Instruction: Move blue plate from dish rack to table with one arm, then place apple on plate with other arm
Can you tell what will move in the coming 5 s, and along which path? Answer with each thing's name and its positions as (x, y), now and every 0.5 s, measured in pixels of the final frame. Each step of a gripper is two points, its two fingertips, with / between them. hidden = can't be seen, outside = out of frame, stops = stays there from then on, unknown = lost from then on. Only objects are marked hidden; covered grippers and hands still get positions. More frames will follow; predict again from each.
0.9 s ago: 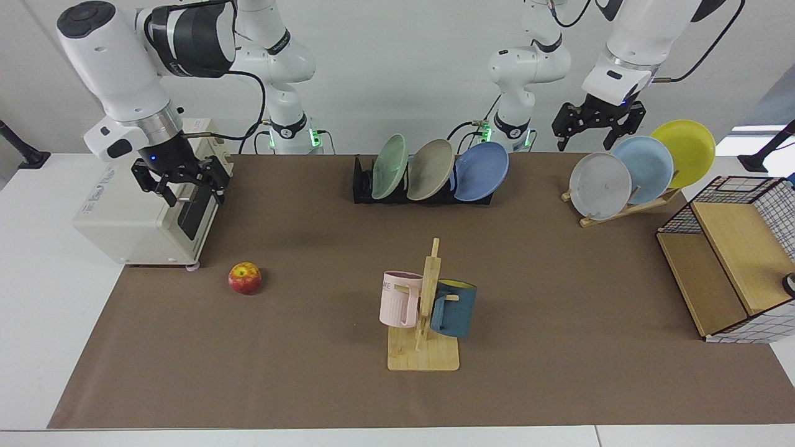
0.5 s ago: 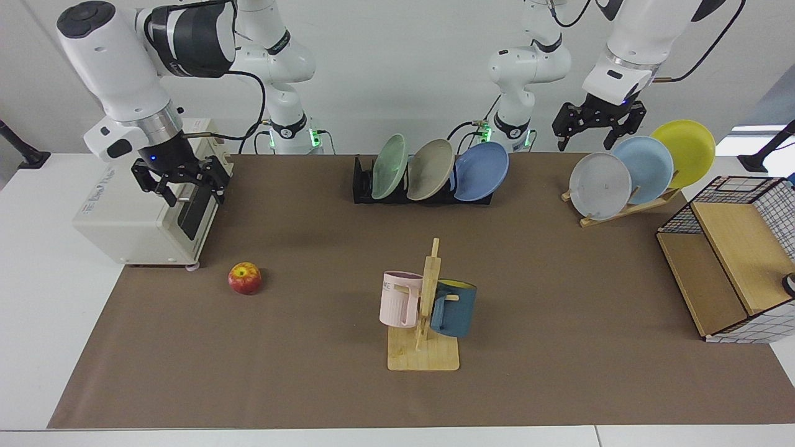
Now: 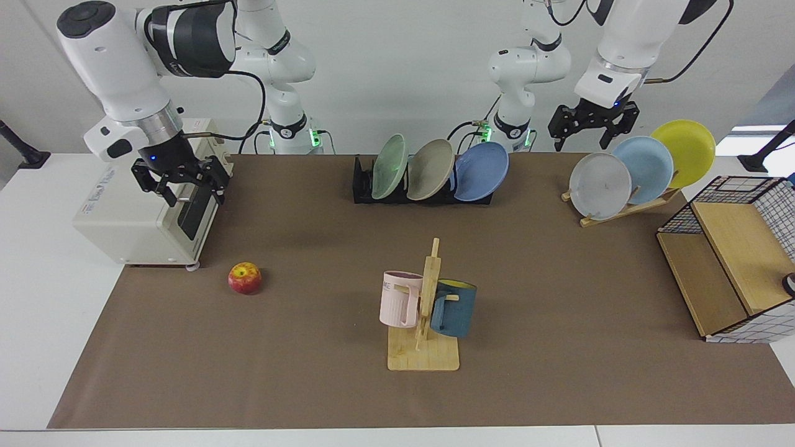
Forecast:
red apple: (245, 278) (245, 278) (245, 278) (245, 278) (245, 278) (246, 278) (243, 274) (236, 251) (226, 214) stops
blue plate: (479, 171) (479, 171) (479, 171) (479, 171) (479, 171) (479, 171) (481, 168) (496, 161) (502, 192) (458, 216) (423, 236)
robot's left gripper: (558, 149)/(600, 146) (495, 154)/(531, 145) (501, 159)/(534, 151) (495, 159)/(527, 152) (494, 162)/(516, 157) (502, 162)/(508, 161) (504, 158)/(505, 158) (523, 139)/(525, 138) (536, 176)/(538, 175) (492, 203)/(493, 203) (453, 228)/(455, 228)
robot's right gripper: (176, 204)/(220, 202) (176, 204)/(220, 202) (187, 211)/(230, 208) (219, 256)/(257, 254) (228, 279)/(263, 277) (234, 281)/(265, 279) (235, 280)/(261, 278) (228, 255)/(257, 252) (216, 220)/(248, 217) stops

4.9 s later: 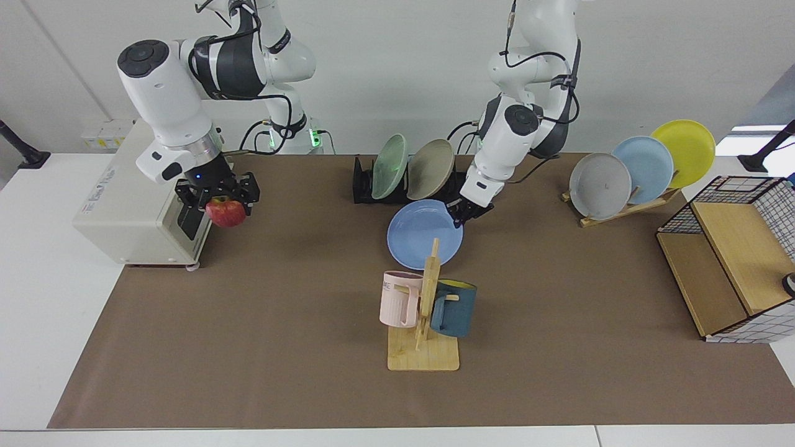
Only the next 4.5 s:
red apple: (226, 210) (227, 210) (251, 209) (304, 209) (371, 205) (410, 218) (416, 230) stops
robot's left gripper: (457, 224)/(458, 224) (447, 229)/(455, 229) (453, 225)/(484, 221) (526, 191)/(562, 185) (587, 168)/(625, 166) stops
robot's right gripper: (217, 216)/(248, 213) (218, 216)/(249, 213) (240, 215)/(271, 212) (284, 215)/(313, 213) (363, 209)/(390, 209) (402, 223)/(426, 224) (404, 231)/(428, 233) (405, 224)/(438, 227) (367, 212)/(405, 210) (254, 225)/(297, 219)

